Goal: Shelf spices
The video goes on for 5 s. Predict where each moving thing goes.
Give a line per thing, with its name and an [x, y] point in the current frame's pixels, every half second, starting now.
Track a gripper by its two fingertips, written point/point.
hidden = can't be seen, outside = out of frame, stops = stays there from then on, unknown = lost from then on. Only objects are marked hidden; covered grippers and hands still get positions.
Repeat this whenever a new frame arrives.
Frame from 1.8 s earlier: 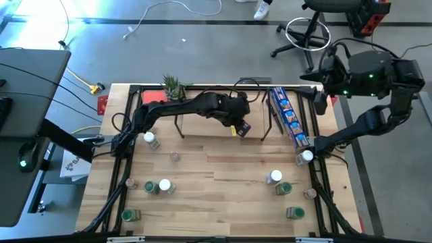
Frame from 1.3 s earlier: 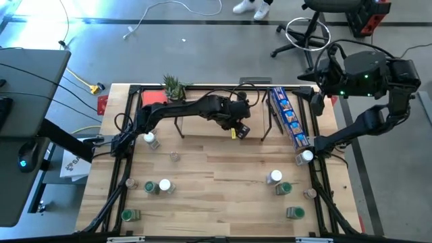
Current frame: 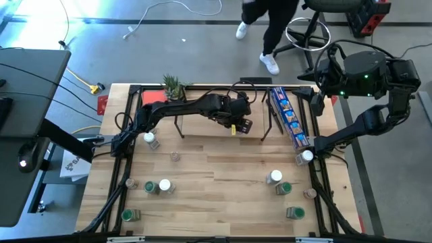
robot's left gripper: [232, 123]/[240, 126] [231, 120]/[241, 125] [236, 117]/[246, 122] [228, 132]/[232, 139] [237, 127]/[239, 131] [231, 124]/[234, 127] [231, 113]/[235, 116] [227, 108]/[230, 110] [231, 94]/[235, 97] [232, 102]/[236, 104] [230, 94]/[234, 95]

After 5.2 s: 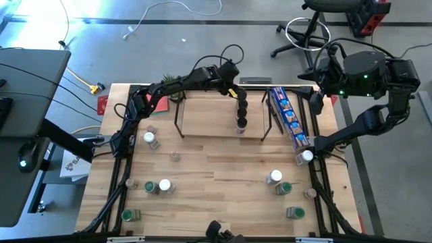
white-capped spice jar: [273, 178] [273, 178] [273, 178] [273, 178] [273, 178] [273, 178] [273, 178] hidden hidden hidden [236, 157]
robot's left gripper: [233, 91]/[237, 93] [230, 91]/[233, 93] [233, 102]/[236, 105] [232, 103]/[235, 107] [236, 104]/[238, 108] [216, 107]/[219, 110] [196, 119]/[198, 123] [187, 135]/[189, 140] [187, 135]/[189, 139] [186, 135]/[189, 138] [176, 130]/[178, 134]
robot's right gripper: [292, 90]/[297, 78] [292, 90]/[297, 78] [292, 90]/[297, 78] [292, 90]/[297, 78] [292, 90]/[298, 78] [287, 133]/[284, 119] [289, 190]/[288, 177] [282, 186]/[283, 171] [275, 185]/[277, 171] [269, 183]/[270, 176] [233, 159]/[236, 152]

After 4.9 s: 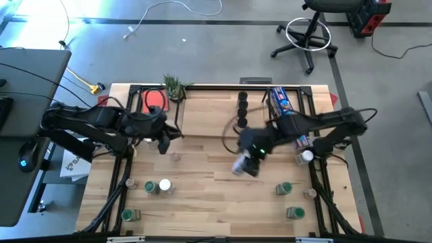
white-capped spice jar: [240, 165] [219, 128] [219, 118] [223, 115] [223, 115] [223, 115] [223, 115] [223, 115] [223, 115] [223, 114] [222, 109]
robot's left gripper: [179, 130]/[181, 134] [171, 131]/[173, 135] [175, 131]/[177, 135] [182, 133]/[184, 137] [182, 131]/[184, 135] [200, 122]/[202, 126] [219, 103]/[223, 114] [224, 103]/[227, 115] [223, 104]/[225, 116] [224, 106]/[227, 117] [224, 105]/[225, 112]
robot's right gripper: [243, 166]/[246, 159] [214, 127]/[217, 120] [223, 121]/[224, 114] [220, 119]/[221, 109] [213, 104]/[218, 94] [240, 110]/[250, 99] [251, 111]/[262, 99] [264, 94]/[275, 82] [264, 90]/[276, 80] stops

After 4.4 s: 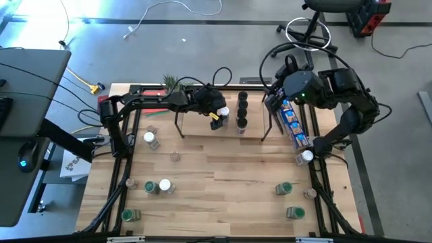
white-capped spice jar: [223, 115] [222, 110] [220, 104] [217, 99] stops
robot's left gripper: [224, 106]/[227, 117] [224, 107]/[226, 115] [218, 92]/[219, 99] [218, 92]/[219, 101] [218, 90]/[218, 100] [216, 84]/[217, 95] [194, 92]/[199, 102] [151, 129]/[160, 134] [139, 133]/[152, 139] [143, 134]/[155, 141] [145, 136]/[152, 141]
robot's right gripper: [264, 88]/[275, 77] [264, 88]/[276, 77] [264, 88]/[276, 78] [264, 88]/[276, 78] [264, 88]/[276, 78] [264, 88]/[276, 78] [260, 81]/[269, 68] [243, 89]/[247, 74] [243, 87]/[247, 72] stops

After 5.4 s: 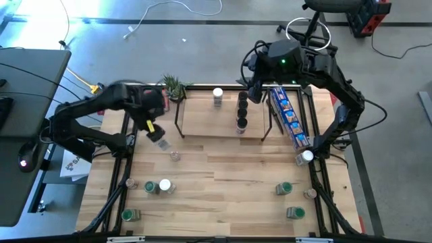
white-capped spice jar: [161, 142] [207, 142] [213, 124] hidden hidden hidden hidden hidden hidden hidden [217, 107]
robot's left gripper: [154, 132]/[159, 138] [202, 129]/[204, 136] [215, 112]/[215, 120] [214, 103]/[213, 112] [217, 100]/[217, 109] [216, 100]/[217, 109] [216, 98]/[217, 110] [217, 97]/[219, 109] [209, 101]/[214, 113] [187, 145]/[190, 159] [166, 170]/[161, 184]
robot's right gripper: [238, 80]/[243, 65] [242, 84]/[247, 69] [265, 83]/[272, 69] [267, 84]/[276, 72] [267, 84]/[276, 72] [267, 85]/[276, 72] [267, 85]/[276, 72] [267, 84]/[276, 72] [267, 84]/[276, 70] [263, 91]/[266, 74] [263, 87]/[268, 72]

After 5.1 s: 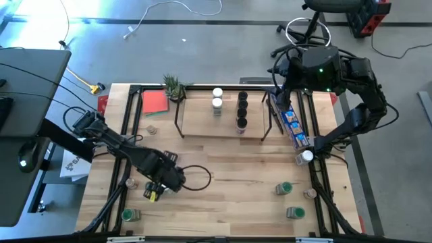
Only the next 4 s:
robot's left gripper: [169, 172]/[163, 186] [171, 177]/[163, 190] [169, 181]/[162, 193] [170, 181]/[168, 190] [201, 144]/[202, 153] [218, 118]/[219, 127] [216, 111]/[217, 121] stops
robot's right gripper: [262, 87]/[268, 72] [263, 88]/[268, 73] [263, 88]/[269, 73] [263, 88]/[269, 73] [266, 88]/[271, 72] [271, 90]/[279, 78] stops

